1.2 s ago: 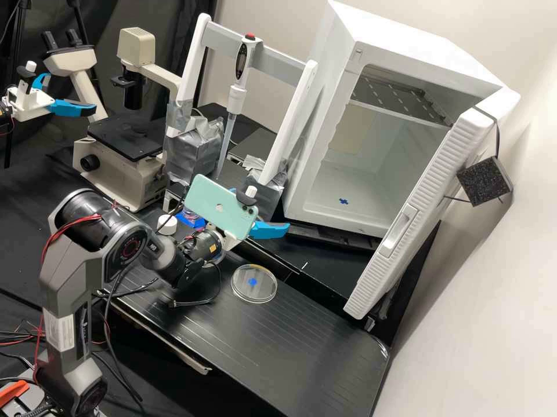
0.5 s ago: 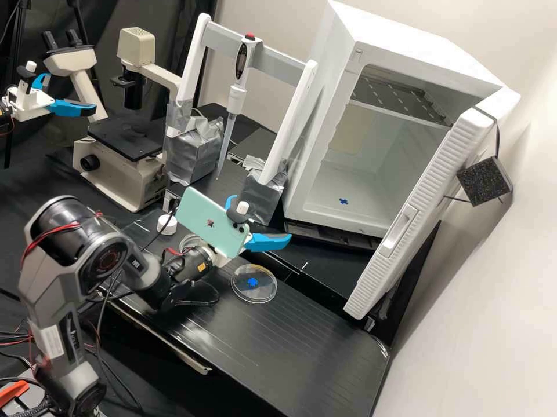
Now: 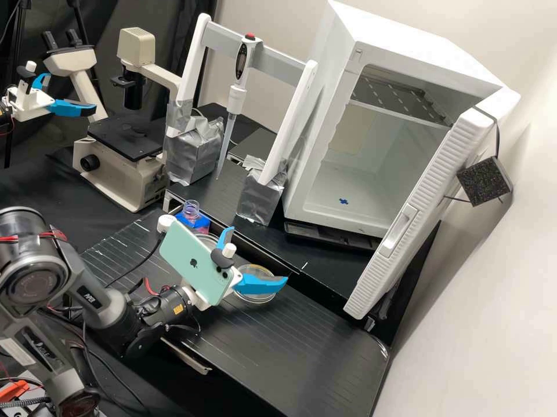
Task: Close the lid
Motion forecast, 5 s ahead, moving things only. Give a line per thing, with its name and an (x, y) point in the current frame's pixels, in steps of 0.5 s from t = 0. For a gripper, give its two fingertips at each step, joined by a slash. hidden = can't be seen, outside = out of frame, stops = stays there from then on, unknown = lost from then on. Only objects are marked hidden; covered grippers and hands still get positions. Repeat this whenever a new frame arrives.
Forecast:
clear petri dish lid: (254, 283) (254, 283) (254, 283) (254, 283) (254, 283) (254, 283) (253, 281) (252, 277) (227, 261) (188, 239) (202, 244)
robot's right gripper: (278, 284)/(231, 236) (278, 297)/(233, 247) (283, 305)/(238, 255) (278, 298)/(230, 251) (279, 302)/(230, 256) (276, 294)/(240, 261) (276, 294)/(240, 261) (276, 300)/(241, 266) (247, 250)/(204, 227) (208, 236)/(160, 223) (229, 245)/(187, 223)

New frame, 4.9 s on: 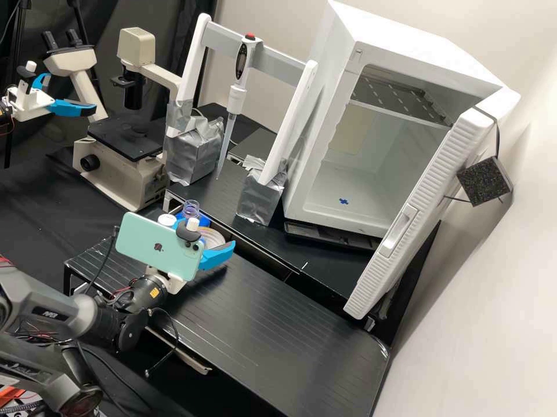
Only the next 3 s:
robot's right gripper: (229, 248)/(186, 226) (236, 245)/(195, 221) (226, 244)/(182, 222) (230, 250)/(188, 227) (234, 254)/(191, 232) (242, 261)/(181, 232) (240, 248)/(176, 223)

